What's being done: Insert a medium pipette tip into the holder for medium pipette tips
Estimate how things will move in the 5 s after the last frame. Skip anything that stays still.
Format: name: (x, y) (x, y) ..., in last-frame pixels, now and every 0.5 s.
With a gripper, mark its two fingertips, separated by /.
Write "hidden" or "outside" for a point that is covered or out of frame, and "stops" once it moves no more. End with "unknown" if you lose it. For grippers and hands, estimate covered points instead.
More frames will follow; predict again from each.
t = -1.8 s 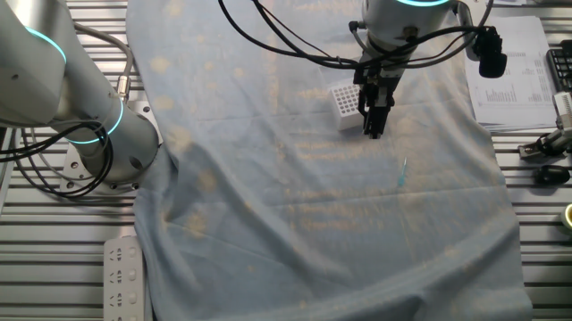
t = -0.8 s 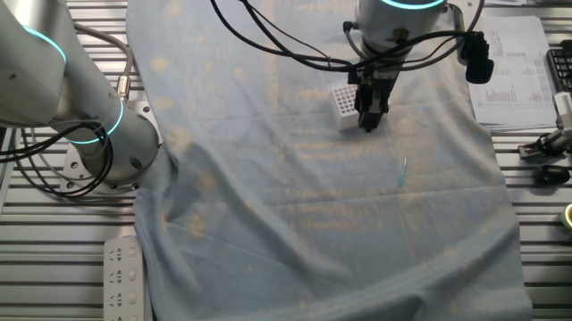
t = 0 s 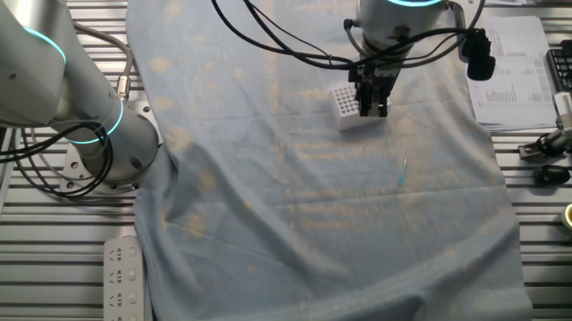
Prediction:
gripper: (364, 108)/(364, 112) (364, 109)/(364, 109) (364, 109)/(364, 109) (364, 109)/(364, 109) (364, 109)/(364, 109) (363, 109)/(363, 109) (363, 109)/(363, 109) (362, 109)/(362, 109) (364, 110)/(364, 110) (366, 114)/(366, 114) (369, 125)/(369, 125)

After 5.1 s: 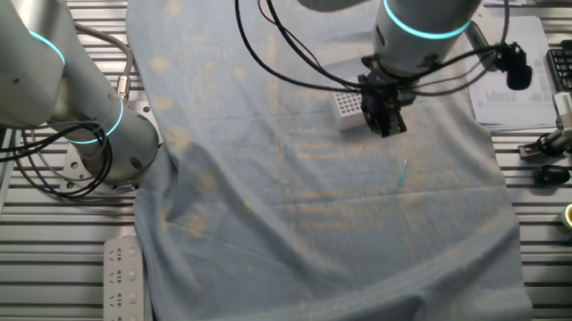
gripper: (370, 128)/(370, 128) (381, 145)/(381, 145) (386, 151)/(386, 151) (386, 151)/(386, 151) (390, 159)/(390, 159) (402, 164)/(402, 164) (404, 167)/(404, 167) (403, 169)/(403, 169) (401, 169)/(411, 170) (405, 173)/(415, 173) (403, 177)/(412, 176)

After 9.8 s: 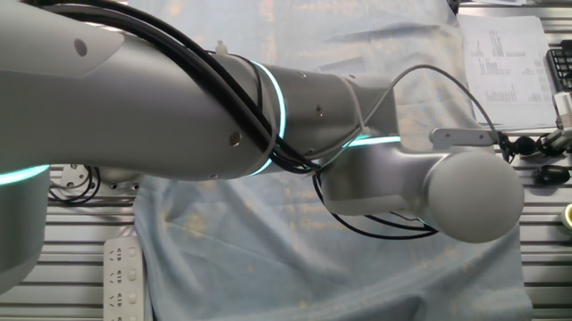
blue pipette tip: hidden hidden hidden hidden (399, 139) (397, 134) (391, 110) (385, 111) (383, 105) (380, 95) (385, 100)
gripper: (399, 181)/(401, 182) (401, 173)/(403, 173) (401, 159)/(403, 159) (398, 144)/(400, 144) (398, 144)/(401, 144) (397, 142)/(400, 142) (389, 115)/(391, 115) (383, 117)/(386, 117) (381, 108)/(384, 108) (379, 99)/(382, 99) (387, 115)/(390, 115)

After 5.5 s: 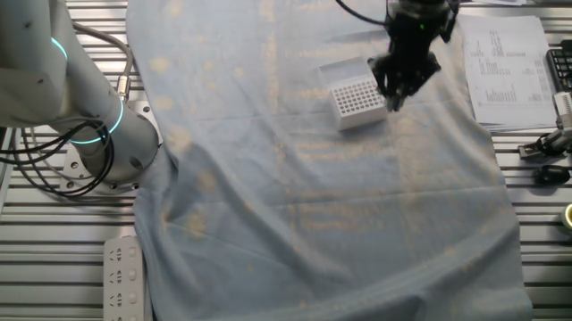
blue pipette tip: (390, 104) (388, 102) (385, 99) (383, 96) (380, 95) (374, 95) stops
gripper: (391, 109)/(394, 109) (388, 100)/(390, 100) (387, 101)/(390, 100) (387, 98)/(389, 97) (383, 95)/(385, 95) (377, 97)/(379, 96) stops

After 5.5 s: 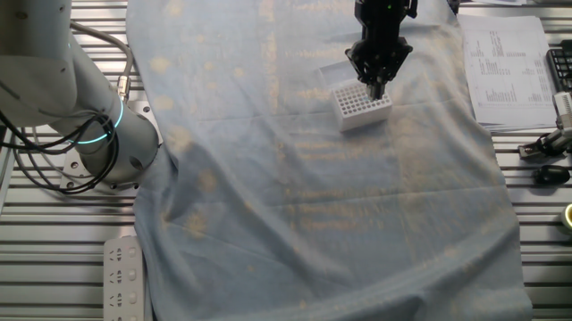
gripper: (374, 97)/(377, 97) (374, 95)/(377, 94) (372, 93)/(374, 93) (368, 92)/(378, 90) (367, 95)/(385, 93) (376, 99)/(394, 98) (382, 99)/(392, 101) (388, 99)/(389, 100) stops

